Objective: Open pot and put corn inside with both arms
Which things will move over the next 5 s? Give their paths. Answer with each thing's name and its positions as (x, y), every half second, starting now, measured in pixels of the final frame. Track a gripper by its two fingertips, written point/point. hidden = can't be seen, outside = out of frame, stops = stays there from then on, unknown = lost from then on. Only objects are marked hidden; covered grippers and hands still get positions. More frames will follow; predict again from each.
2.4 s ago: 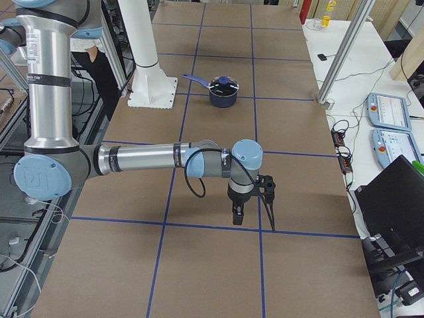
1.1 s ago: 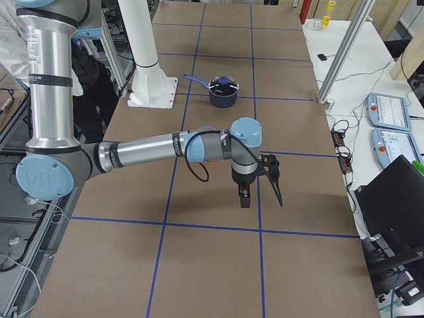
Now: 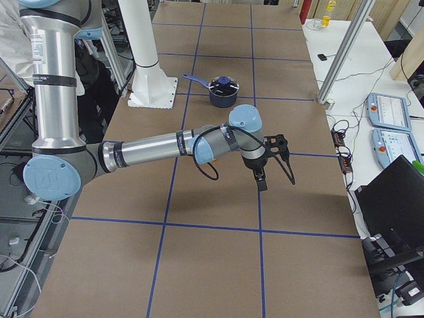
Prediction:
glass lid with blue knob: (223, 85) (223, 85) (223, 85) (223, 85) (223, 85) (223, 83) (223, 80) (223, 77) (230, 61) (237, 44) (239, 35)
robot's left gripper: outside/(247, 4) (252, 21)/(250, 25) (242, 47)/(243, 53) (226, 70)/(228, 78) (220, 78)/(222, 87) (220, 80)/(222, 88) (221, 82)/(222, 88) (220, 77)/(221, 83) (224, 56)/(223, 62) (239, 38)/(237, 43) (239, 30)/(236, 35)

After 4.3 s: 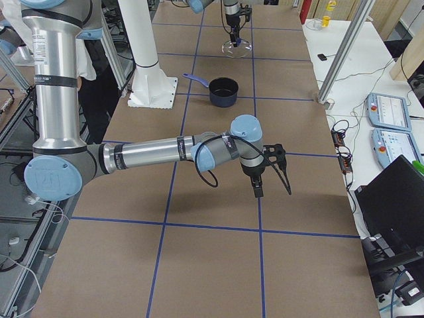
glass lid with blue knob: (237, 48) (238, 39) (237, 34) (232, 37) (229, 39) stops
robot's left gripper: (235, 44)/(232, 50) (241, 31)/(238, 36) (235, 32)/(231, 36) (229, 34)/(225, 38) (228, 37)/(225, 41) (228, 38)/(224, 42) (231, 34)/(226, 39) (241, 12)/(237, 18) outside/(236, 1) stops
robot's right gripper: (255, 174)/(259, 195) (255, 174)/(259, 194) (254, 174)/(258, 195) (254, 175)/(258, 195) (254, 175)/(258, 195) (254, 175)/(257, 195) (253, 171)/(257, 191) (245, 158)/(246, 177) (229, 146)/(227, 162) (216, 144)/(213, 157) (207, 149)/(203, 161)

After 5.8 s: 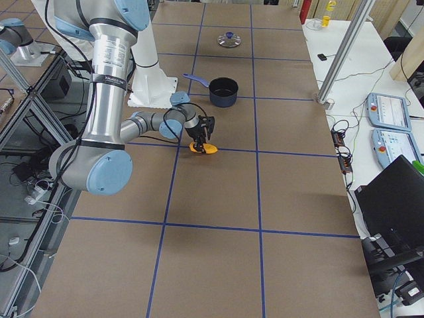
yellow corn cob: (203, 148) (217, 118) (224, 101) (230, 86) (225, 90) (222, 93) stops
robot's right gripper: (206, 148)/(204, 154) (219, 117)/(218, 122) (230, 88)/(229, 94) (232, 80)/(230, 86) (237, 74)/(234, 85) (264, 85)/(263, 98) (282, 126)/(287, 141) (260, 178)/(265, 199) (236, 205)/(236, 228) (233, 209)/(232, 232) (234, 208)/(233, 231)

